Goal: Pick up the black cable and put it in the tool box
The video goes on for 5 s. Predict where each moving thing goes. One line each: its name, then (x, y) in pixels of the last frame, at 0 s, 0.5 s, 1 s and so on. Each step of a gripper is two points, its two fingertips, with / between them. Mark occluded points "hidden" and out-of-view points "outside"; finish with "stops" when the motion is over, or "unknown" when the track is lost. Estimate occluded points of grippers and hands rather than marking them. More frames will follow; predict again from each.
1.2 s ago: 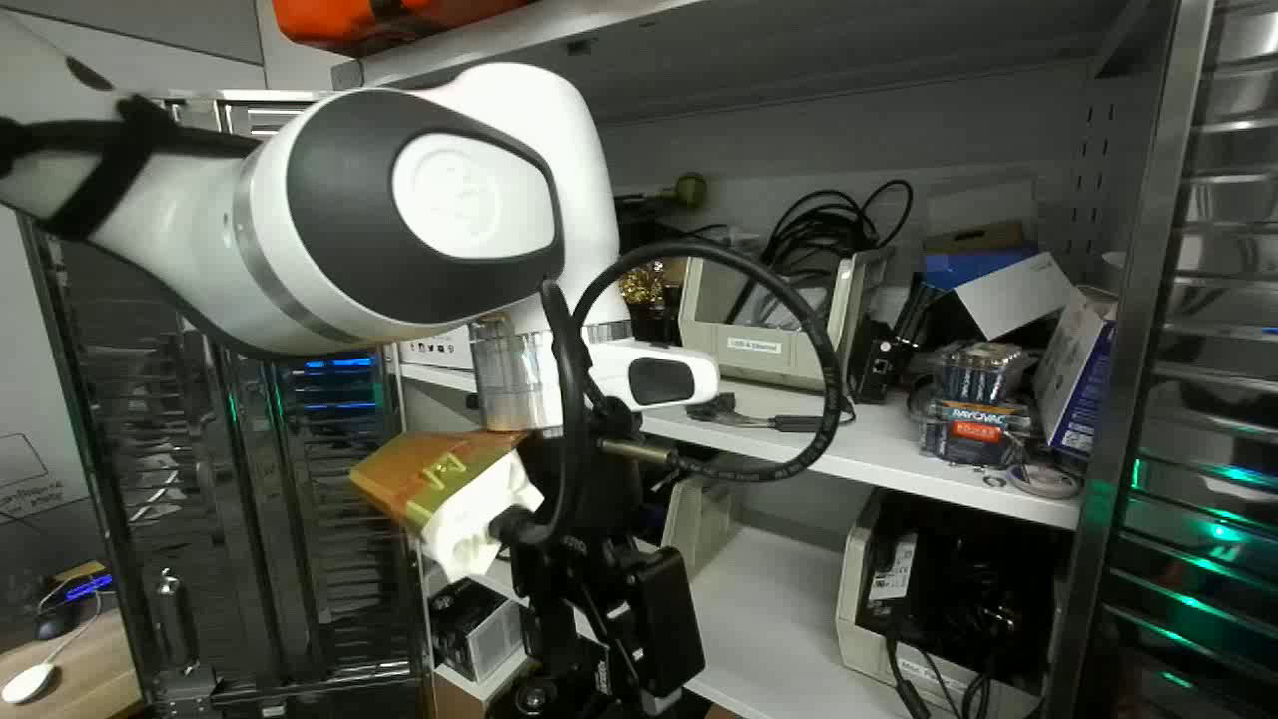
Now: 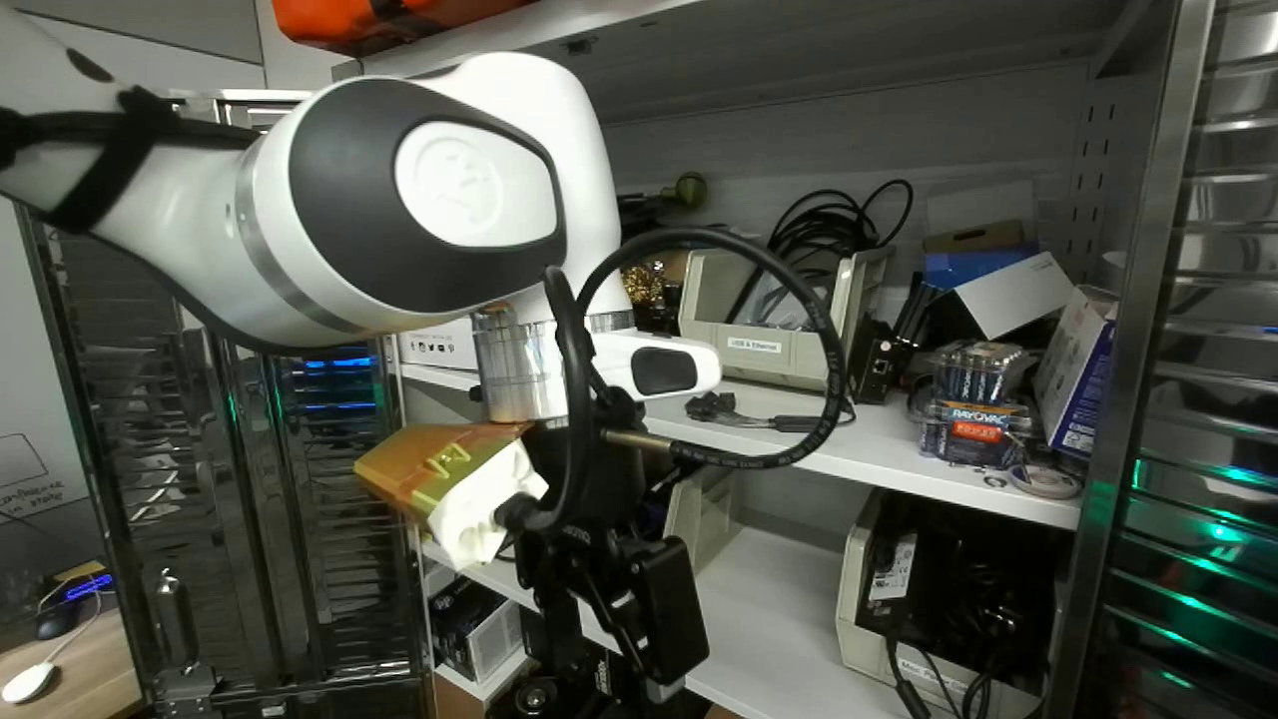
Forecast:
black cable with connectors: (769, 417) (769, 417) (769, 417) (769, 417) (769, 417) (769, 417) (767, 419) (760, 423) (752, 428) (729, 432) (690, 415)
gripper: outside/(571, 661) (673, 701)/(587, 639) (709, 541)/(632, 512) (746, 449)/(690, 414) (801, 409)/(751, 374) (821, 416)/(774, 386) (830, 444)/(784, 417) (816, 441)/(788, 425) (807, 437)/(790, 429) (782, 434)/(764, 428) (745, 404)/(726, 398)

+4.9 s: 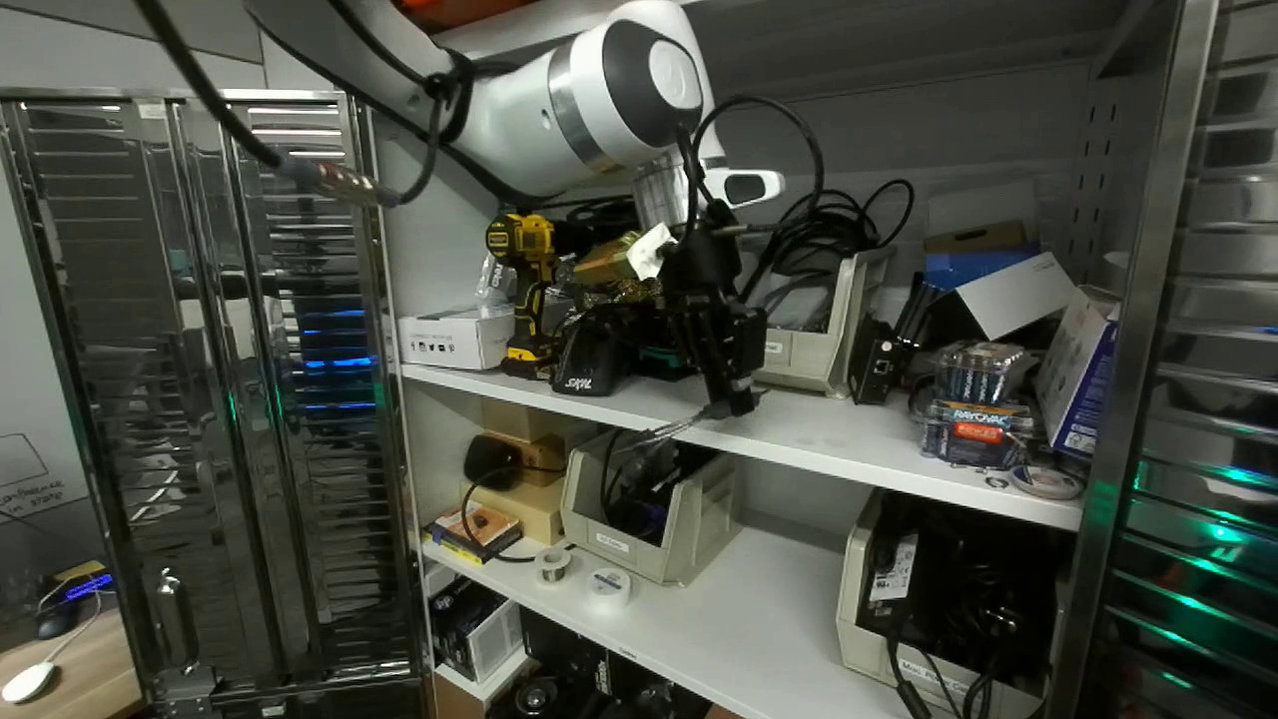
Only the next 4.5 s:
black cable with connectors: (685, 425) (722, 351) (745, 334) (768, 322) (787, 311) stops
gripper: (744, 413)/(725, 407) (776, 327)/(758, 321) (778, 266)/(763, 255) (811, 245)/(796, 234) (816, 314)/(800, 301) (815, 291)/(780, 261) (786, 331)/(747, 307) (751, 373)/(697, 364) (657, 474)/(584, 457) (571, 498)/(482, 484)

